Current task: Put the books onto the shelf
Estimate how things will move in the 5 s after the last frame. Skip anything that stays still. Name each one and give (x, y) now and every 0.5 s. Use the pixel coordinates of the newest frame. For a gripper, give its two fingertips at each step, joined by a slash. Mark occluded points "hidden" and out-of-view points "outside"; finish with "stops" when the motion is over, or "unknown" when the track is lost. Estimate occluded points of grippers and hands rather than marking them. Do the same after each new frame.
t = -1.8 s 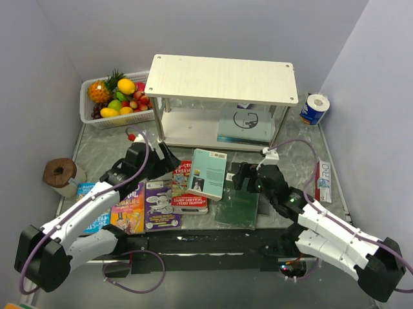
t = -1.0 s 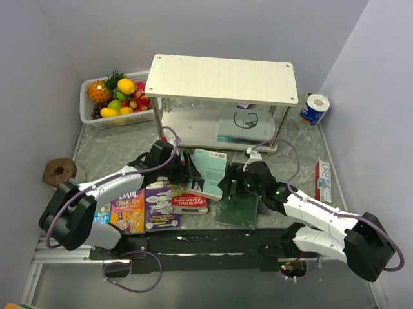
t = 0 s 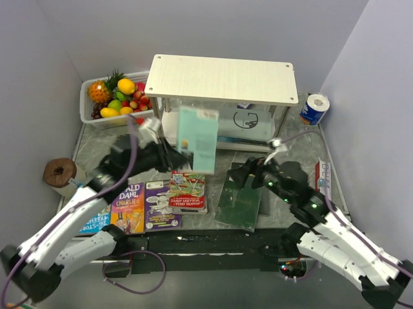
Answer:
teal paperback book: (197, 140) (156, 63) (173, 62) (184, 71) (189, 78) (188, 81) (188, 81) (188, 81) (187, 80) (188, 77) (190, 75)
robot's left gripper: (187, 158)/(189, 158) (166, 89)/(168, 87) (188, 81)/(189, 78) (200, 91)/(208, 73) (195, 113)/(215, 102) (172, 103)/(193, 95) (149, 91)/(152, 88) (131, 101)/(137, 95) (131, 96)/(142, 85) (134, 79)/(145, 68) (149, 67)/(159, 58)
robot's right gripper: (229, 170)/(246, 167) (235, 158)/(253, 155) (237, 155)/(255, 153) (236, 155)/(255, 153) (230, 138)/(251, 136) (224, 132)/(245, 130) (213, 119)/(214, 119) (193, 122)/(193, 122) (190, 106)/(190, 106) (211, 98)/(212, 98) (219, 80)/(236, 81)

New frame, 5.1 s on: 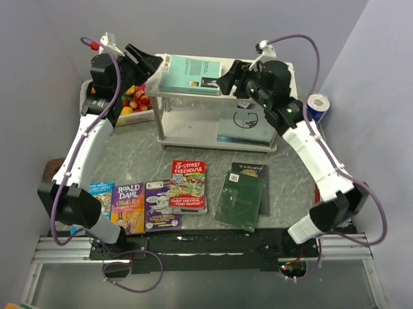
red Treehouse book: (187, 184) (187, 184) (187, 184) (187, 184) (187, 184) (187, 184) (186, 178) (167, 140) (145, 86) (171, 50) (199, 52)
robot's left gripper: (152, 68)/(161, 59) (162, 72)/(169, 65) (164, 71)/(172, 64) (123, 122)/(137, 107) (147, 175)/(159, 165) (165, 190)/(175, 182) (176, 185)/(176, 184) (166, 164)/(167, 163) (133, 97)/(133, 96) (164, 49)/(164, 47) (192, 65)/(194, 58)
robot's right gripper: (218, 81)/(234, 82) (213, 83)/(228, 84) (215, 83)/(231, 85) (225, 137)/(241, 135) (205, 182)/(212, 181) (196, 188)/(202, 187) (195, 187)/(200, 186) (194, 178)/(209, 173) (215, 149)/(231, 142) (230, 142)/(247, 138) (231, 144)/(249, 139)

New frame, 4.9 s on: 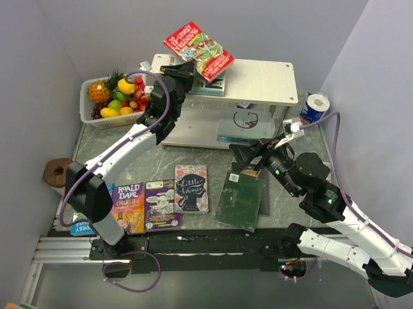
red Treehouse book: (199, 52) (201, 52) hidden (226, 97) (220, 99) (216, 102) stops
floral Little Women book: (192, 189) (192, 189) (192, 189) (192, 189) (192, 189) (192, 188) (191, 186) (189, 166) (188, 109) (187, 52) (187, 57)
robot's left gripper: (192, 62)/(192, 59) (176, 64)/(182, 44) (131, 74)/(138, 54) (141, 131)/(152, 118) (164, 185)/(180, 175) (174, 190)/(188, 180) (185, 192)/(187, 191) (173, 168)/(175, 167) (163, 79)/(164, 76) (188, 61)/(188, 56) (188, 73)/(191, 58)
robot's right gripper: (231, 144)/(249, 139) (231, 144)/(249, 139) (229, 135)/(249, 130) (217, 164)/(235, 157) (200, 192)/(207, 190) (201, 198)/(205, 197) (198, 196)/(201, 195) (201, 184)/(216, 176) (227, 149)/(244, 144) (233, 143)/(251, 140) (234, 143)/(253, 139)

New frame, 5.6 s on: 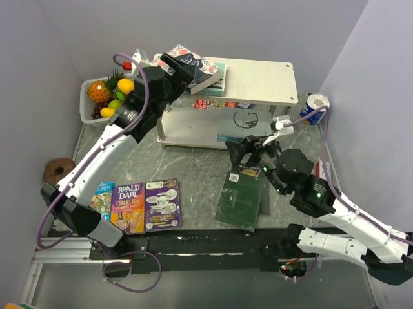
robot's left gripper: (179, 84)/(194, 67) (177, 91)/(196, 78) (173, 89)/(194, 79) (129, 90)/(151, 77) (118, 98)/(137, 83) (119, 87)/(137, 72) (127, 65)/(131, 52) (135, 56)/(139, 45) (152, 64)/(158, 56) (162, 64)/(164, 62) (165, 67)/(166, 65)
robot's right gripper: (228, 140)/(247, 136) (208, 121)/(228, 116) (202, 115)/(211, 112) (190, 110)/(190, 110) (186, 100)/(186, 100) (206, 94)/(206, 94) (215, 80)/(231, 79) (206, 84)/(219, 84) (210, 81)/(222, 81) (211, 79)/(218, 79) (219, 77)/(223, 77)

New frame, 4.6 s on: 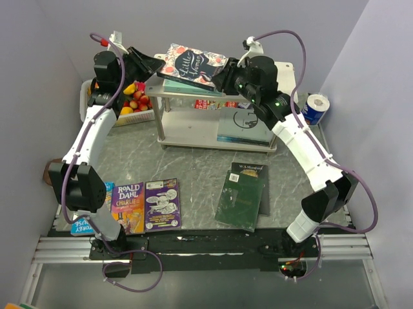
robot's left gripper: (163, 64)/(165, 62) (166, 68)/(167, 67) (167, 70)/(169, 68) (163, 71)/(167, 68) (159, 71)/(164, 66) (149, 73)/(155, 67) (151, 76)/(156, 70) (152, 76)/(157, 70) (145, 80)/(152, 72) (124, 142)/(139, 128) (140, 190)/(153, 175)
robot's right gripper: (213, 79)/(219, 79) (220, 76)/(225, 77) (223, 78)/(227, 78) (222, 78)/(226, 79) (220, 80)/(232, 81) (238, 84)/(238, 84) (228, 84)/(228, 84) (226, 84)/(226, 84) (236, 89)/(243, 90) (208, 158)/(216, 153) (182, 195)/(195, 191)

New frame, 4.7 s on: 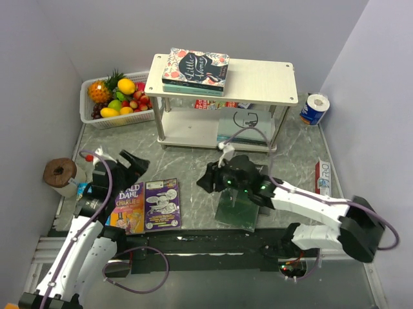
purple paperback book: (162, 205) (164, 204) (165, 205) (164, 205) (163, 205) (168, 208) (170, 210) (178, 210) (192, 193) (197, 199) (197, 194)
robot's left gripper: (134, 175)/(147, 161) (147, 197)/(155, 185) (157, 193)/(160, 188) (155, 194)/(156, 192) (143, 182)/(145, 179) (153, 193)/(156, 190) (167, 184)/(168, 183) (174, 192)/(175, 190) (168, 174)/(182, 168) (181, 171)/(186, 174) (189, 183)/(189, 184)
robot's right gripper: (197, 183)/(205, 179) (178, 199)/(192, 196) (174, 197)/(183, 196) (174, 197)/(186, 196) (177, 197)/(192, 196) (178, 196)/(194, 196) (181, 196)/(192, 197) (188, 205)/(192, 205) (202, 180)/(206, 178) (204, 187)/(206, 185) (203, 183)/(204, 181)

